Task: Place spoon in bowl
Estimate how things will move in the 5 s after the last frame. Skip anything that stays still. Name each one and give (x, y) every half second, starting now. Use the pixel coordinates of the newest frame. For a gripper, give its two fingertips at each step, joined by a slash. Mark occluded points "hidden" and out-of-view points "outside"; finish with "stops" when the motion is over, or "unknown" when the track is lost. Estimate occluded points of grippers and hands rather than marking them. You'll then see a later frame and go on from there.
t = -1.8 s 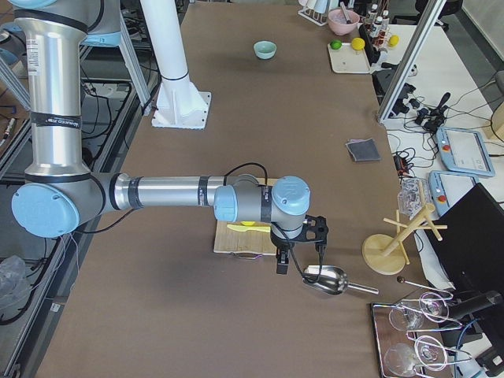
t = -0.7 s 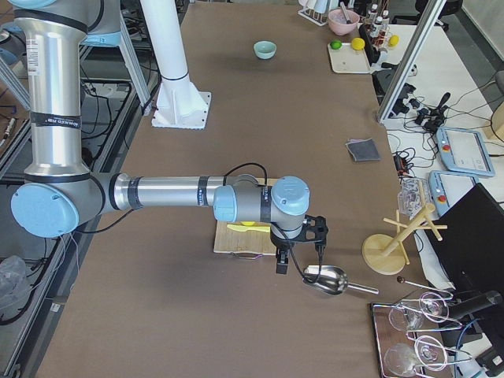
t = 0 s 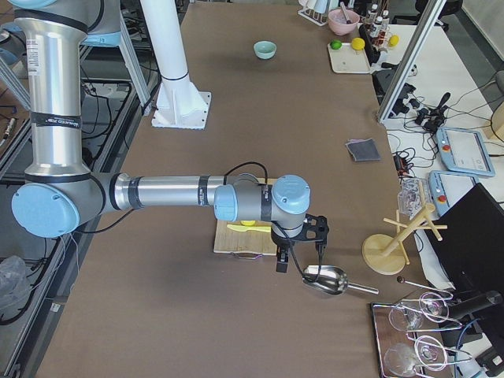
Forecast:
robot's left gripper: outside outside outside outside outside outside outside/(285, 3) (292, 17)/(289, 23) (284, 34)/(281, 38) (275, 40)/(272, 44) (269, 44)/(265, 48)
robot's right gripper: (284, 239)/(281, 267) (284, 239)/(281, 267) (284, 239)/(281, 267) (284, 239)/(281, 266) (284, 239)/(281, 266) (288, 231)/(287, 259) (298, 213)/(300, 239) (299, 201)/(302, 226) (298, 196)/(299, 220) (296, 189)/(296, 213) (295, 183)/(293, 206)

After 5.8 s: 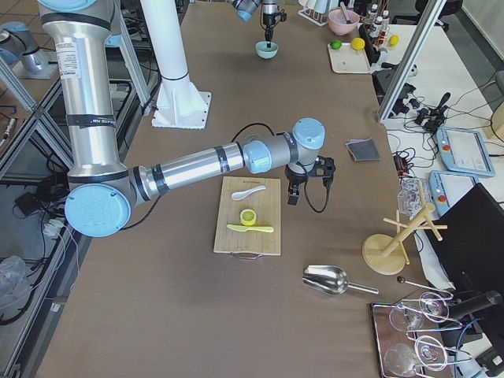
mint green bowl: (267, 50) (279, 53) (290, 59) (285, 81) (280, 98) (277, 102) (274, 105) stops
robot's left gripper: (267, 49)/(267, 49) (277, 52)/(277, 53) (290, 58)/(290, 58) (288, 78)/(288, 78) (279, 96)/(279, 97) (277, 100)/(277, 100) (274, 101)/(274, 102) (275, 96)/(274, 102) (280, 92)/(276, 99) (283, 90)/(278, 98) (284, 90)/(279, 97)
robot's right gripper: (293, 179)/(290, 202) (289, 176)/(287, 198) (280, 166)/(282, 186) (272, 160)/(277, 179) (266, 160)/(272, 178) (264, 163)/(269, 181) (263, 164)/(268, 182) (261, 169)/(265, 187) (257, 174)/(263, 191) (254, 177)/(260, 194) (252, 179)/(258, 194)

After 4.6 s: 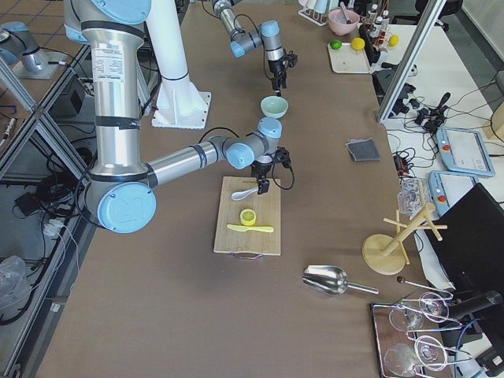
white spoon: (247, 193) (247, 193) (246, 191) (249, 183) (256, 169) (266, 148) (275, 126) (280, 106) (283, 100) stops
robot's left gripper: (283, 90)/(278, 97) (284, 89)/(279, 97) (285, 88)/(280, 96) (287, 87)/(283, 94) (292, 78)/(288, 86) (295, 64)/(291, 71) (301, 38)/(296, 45) (299, 15)/(293, 24) stops
robot's right gripper: (253, 177)/(260, 194) (252, 180)/(258, 194) (252, 185)/(256, 194) (254, 184)/(256, 187) (262, 166)/(264, 170) (275, 142)/(276, 145) (282, 121)/(283, 124) (285, 102)/(285, 105) (296, 92)/(296, 95) (297, 96)/(297, 99) (293, 99)/(293, 102)

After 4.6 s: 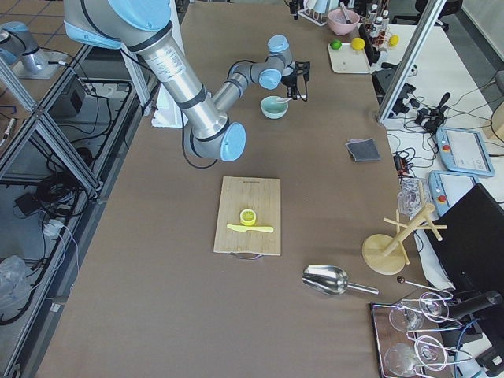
white spoon: (286, 99) (284, 101) (281, 104) (279, 107) stops
robot's left gripper: (300, 11)/(295, 20) (301, 13)/(295, 22) (302, 16)/(297, 24) (302, 14)/(297, 23) (303, 2)/(297, 10) outside/(295, 2) outside outside stops
robot's right gripper: (296, 97)/(296, 99) (292, 100)/(292, 102) (290, 100)/(289, 103) (288, 92)/(287, 104) (295, 101)/(295, 117) (310, 134)/(310, 152) (311, 184)/(316, 206) (299, 227)/(302, 253) (293, 240)/(293, 268) stops

